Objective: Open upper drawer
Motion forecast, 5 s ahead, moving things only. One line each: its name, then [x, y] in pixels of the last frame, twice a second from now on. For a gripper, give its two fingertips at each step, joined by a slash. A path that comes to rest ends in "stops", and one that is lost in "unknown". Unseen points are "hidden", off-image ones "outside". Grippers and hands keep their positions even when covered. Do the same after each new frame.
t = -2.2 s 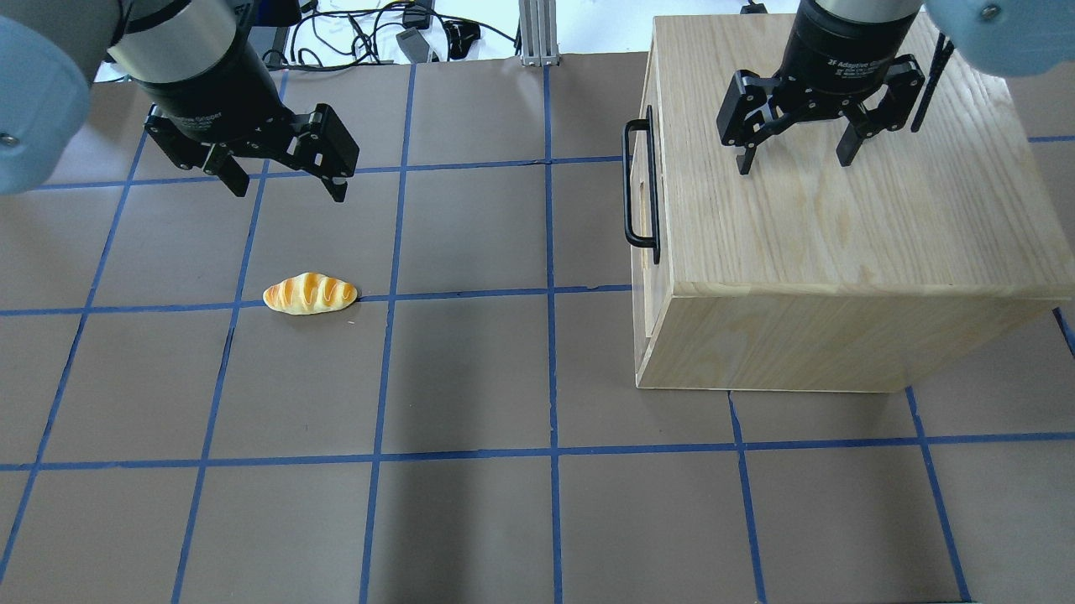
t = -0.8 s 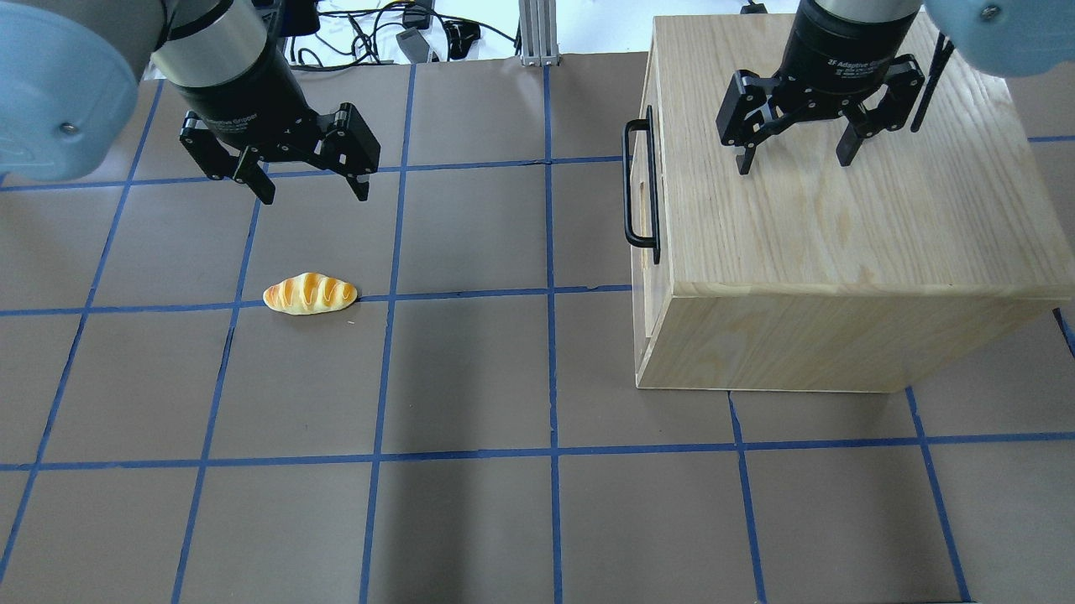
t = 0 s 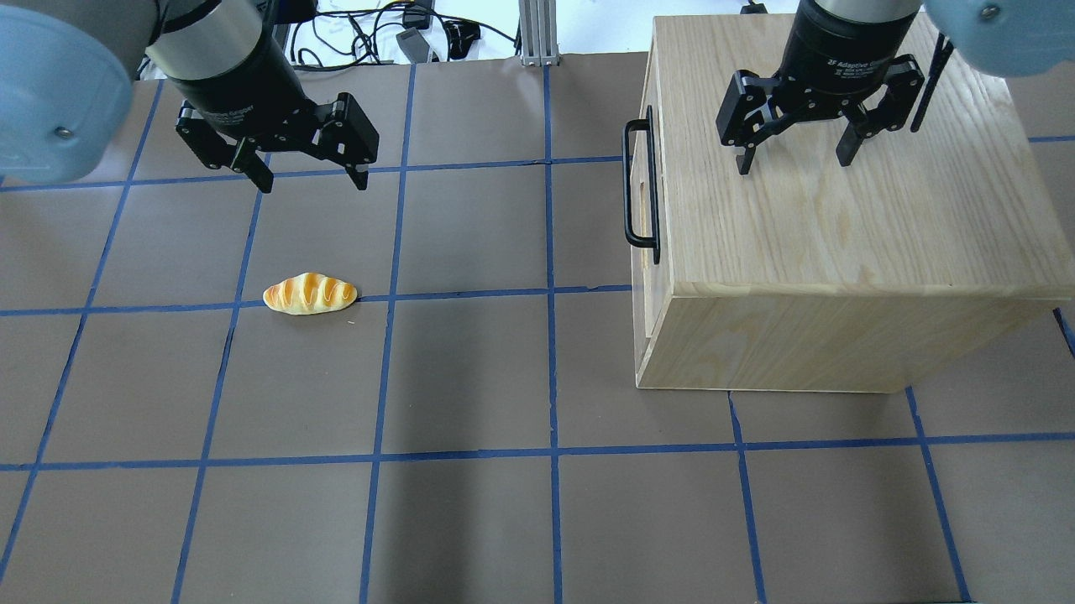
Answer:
wooden upper drawer with black handle: [796, 185] [796, 185] [796, 185] [796, 185] [796, 185] [796, 185] [796, 185] [796, 185] [796, 185] [788, 185] [759, 185]
robot's left gripper: [279, 186]/[365, 182] [397, 185]/[468, 159] [503, 190]/[566, 151] [542, 195]/[606, 162] [560, 205]/[625, 175] [568, 212]/[633, 183] [569, 214]/[633, 186] [575, 213]/[640, 187] [574, 216]/[640, 193] [559, 210]/[624, 194] [534, 198]/[600, 185]

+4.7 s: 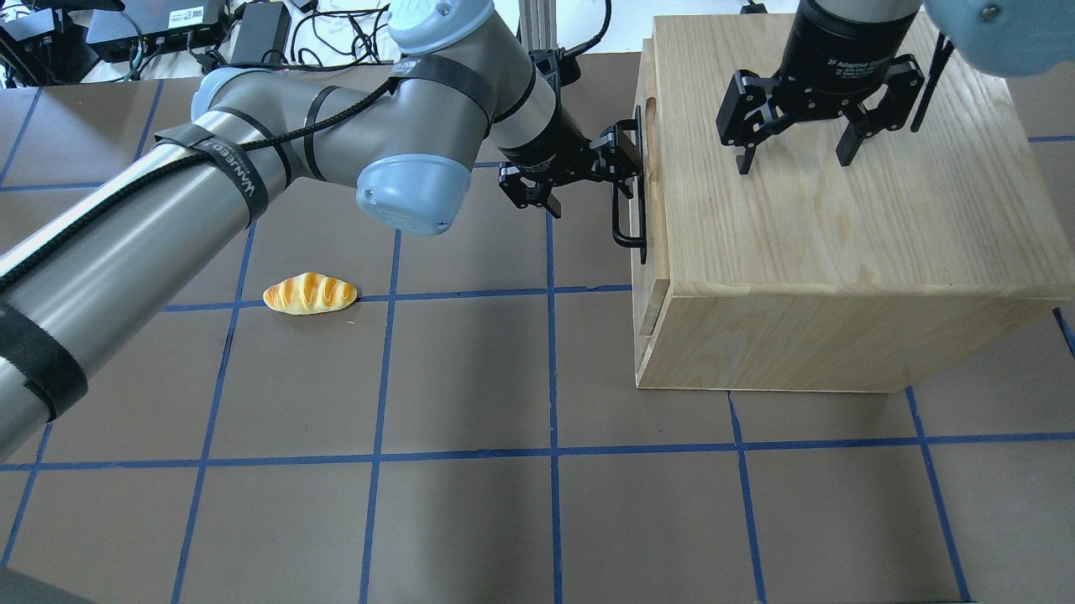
wooden upper drawer with black handle: [784, 185] [747, 185] [709, 186] [685, 186] [669, 186] [653, 187] [636, 187] [621, 188] stops
robot's left gripper: [554, 207]/[620, 193] [522, 193]/[587, 179] [483, 191]/[548, 180] [459, 195]/[523, 183] [441, 188]/[505, 175] [427, 189]/[490, 174] [406, 193]/[468, 176] [396, 196]/[459, 180] [369, 198]/[438, 183] [266, 197]/[350, 198] [215, 192]/[311, 193]

